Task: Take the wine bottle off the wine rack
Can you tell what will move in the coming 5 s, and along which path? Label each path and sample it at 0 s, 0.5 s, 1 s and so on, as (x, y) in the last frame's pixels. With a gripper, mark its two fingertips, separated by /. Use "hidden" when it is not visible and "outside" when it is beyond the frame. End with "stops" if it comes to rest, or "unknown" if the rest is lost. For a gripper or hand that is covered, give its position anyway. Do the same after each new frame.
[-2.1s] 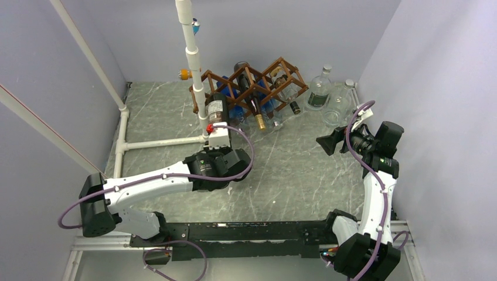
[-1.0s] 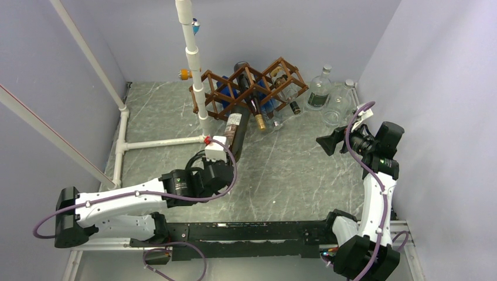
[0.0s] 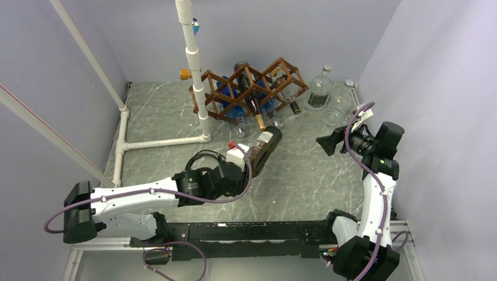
dark green wine bottle: (261, 153) (268, 159) (267, 164) (270, 168) (277, 171) (283, 175) (286, 176) stops
robot's left gripper: (243, 178)/(249, 181) (248, 181)/(254, 184) (248, 182)/(254, 185) (251, 185)/(257, 188) (257, 189)/(262, 191) (264, 190)/(269, 191) (271, 189)/(276, 191) (274, 190)/(279, 191) (274, 188)/(283, 190) (268, 182)/(277, 185) (259, 168)/(269, 175)
robot's right gripper: (318, 138)/(335, 129) (317, 138)/(334, 129) (314, 142)/(330, 130) (305, 151)/(317, 134) (297, 172)/(301, 148) (292, 184)/(292, 160) (288, 192)/(284, 167) (288, 191)/(283, 169) stops

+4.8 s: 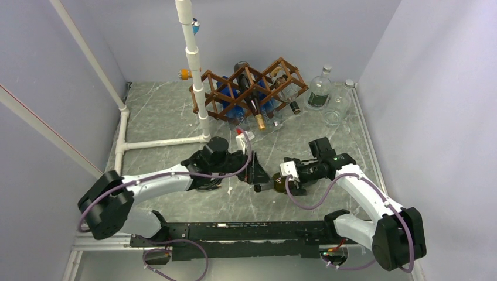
dark green wine bottle: (287, 180) (288, 177) (295, 167) (303, 161) (313, 149) (337, 134) (353, 125) (358, 121) stops
robot's left gripper: (263, 176)/(273, 181) (245, 161)/(257, 170) (233, 162)/(247, 170) (228, 165)/(242, 173) (224, 164)/(239, 173) (220, 166)/(236, 175) stops
robot's right gripper: (285, 192)/(280, 172) (286, 190)/(282, 170) (291, 179)/(292, 159) (296, 168)/(301, 150) (305, 152)/(313, 138) (330, 133)/(344, 125) (345, 123)/(361, 119) (351, 116)/(367, 113) (349, 116)/(366, 113) (349, 115)/(369, 110) (358, 108)/(380, 102)

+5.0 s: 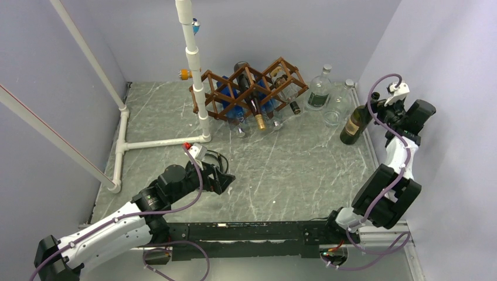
robot's left gripper: (218, 167)/(234, 176) (218, 167)/(234, 176) (215, 160)/(232, 170) (204, 144)/(224, 155) (192, 132)/(215, 144) (188, 135)/(211, 148) (186, 135)/(208, 148) (182, 134)/(206, 146) stops
robot's right gripper: (358, 109)/(380, 102) (361, 102)/(385, 93) (334, 108)/(354, 97) (306, 119)/(322, 107) (299, 118)/(314, 109) (278, 114)/(294, 102) (277, 102)/(296, 92) (279, 99)/(300, 92) (280, 104)/(299, 96) (278, 99)/(298, 91) (282, 102)/(301, 94)

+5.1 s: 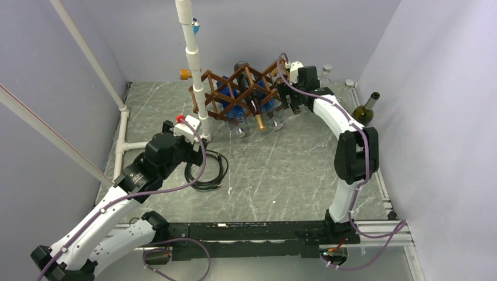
clear bottle with black and gold label: (284, 88) (284, 87) (284, 86) (283, 85) (283, 83) (284, 84) (286, 90) (292, 99) (301, 108) (307, 114) (299, 124)
robot's left gripper: (182, 134)/(205, 146) (182, 134)/(205, 145) (181, 134)/(204, 145) (181, 134)/(204, 145) (181, 134)/(204, 145) (181, 134)/(204, 145) (181, 134)/(204, 145) (180, 133)/(204, 145) (180, 133)/(203, 145) (183, 135)/(206, 147) (198, 139)/(216, 157)
robot's right gripper: (283, 103)/(302, 96) (285, 105)/(298, 100) (285, 105)/(297, 101) (285, 105)/(296, 101) (286, 104)/(294, 101) (287, 104)/(293, 103) (292, 114)/(298, 112) (297, 124)/(304, 123) (305, 135)/(311, 134) (312, 142)/(319, 141) (309, 151)/(315, 149)

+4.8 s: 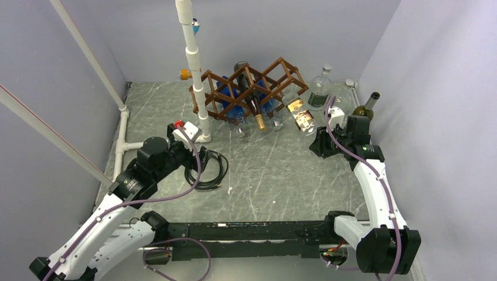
clear bottle with black and gold label: (304, 119) (290, 135) (281, 153) (268, 167) (264, 171) (263, 172) (262, 173) (262, 174) (262, 174) (261, 176) (258, 177)
robot's left gripper: (192, 138)/(212, 153) (204, 142)/(220, 162) (209, 144)/(223, 164) (218, 150)/(230, 170) (235, 159)/(243, 182) (257, 163)/(263, 187) (260, 161)/(268, 184) (261, 165)/(268, 186) (262, 167)/(268, 183) (259, 170)/(266, 186) (253, 174)/(260, 189)
robot's right gripper: (311, 147)/(317, 145) (306, 160)/(310, 157) (302, 165)/(305, 160) (289, 171)/(291, 165) (286, 173)/(286, 167) (285, 174)/(285, 168) (284, 176)/(284, 170) (284, 176)/(284, 170) (284, 176)/(284, 170) (284, 187)/(282, 167) (284, 180)/(281, 158)

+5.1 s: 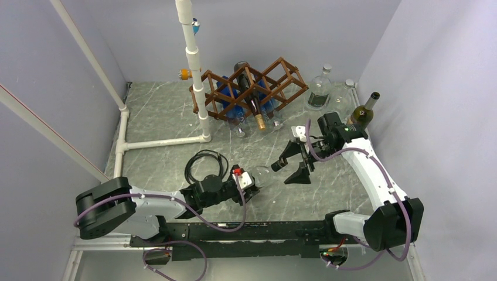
clear bottle with black and gold label: (257, 178) (258, 178) (259, 177) (260, 178) (262, 178) (269, 172) (299, 149) (319, 133) (330, 122) (335, 119) (336, 117)
robot's left gripper: (252, 175)/(259, 190) (254, 175)/(261, 190) (256, 174)/(264, 190) (257, 175)/(265, 191) (258, 176)/(265, 191) (258, 166)/(270, 187) (244, 163)/(259, 181) (229, 166)/(247, 181) (219, 166)/(239, 179) stops
robot's right gripper: (284, 182)/(279, 159) (282, 181)/(274, 158) (279, 179)/(272, 160) (275, 175)/(271, 163) (274, 170)/(272, 164) (283, 163)/(282, 156) (312, 134)/(315, 128) (324, 119)/(328, 114) (332, 106)/(337, 102) (336, 105)/(342, 101) (338, 100)/(347, 94)

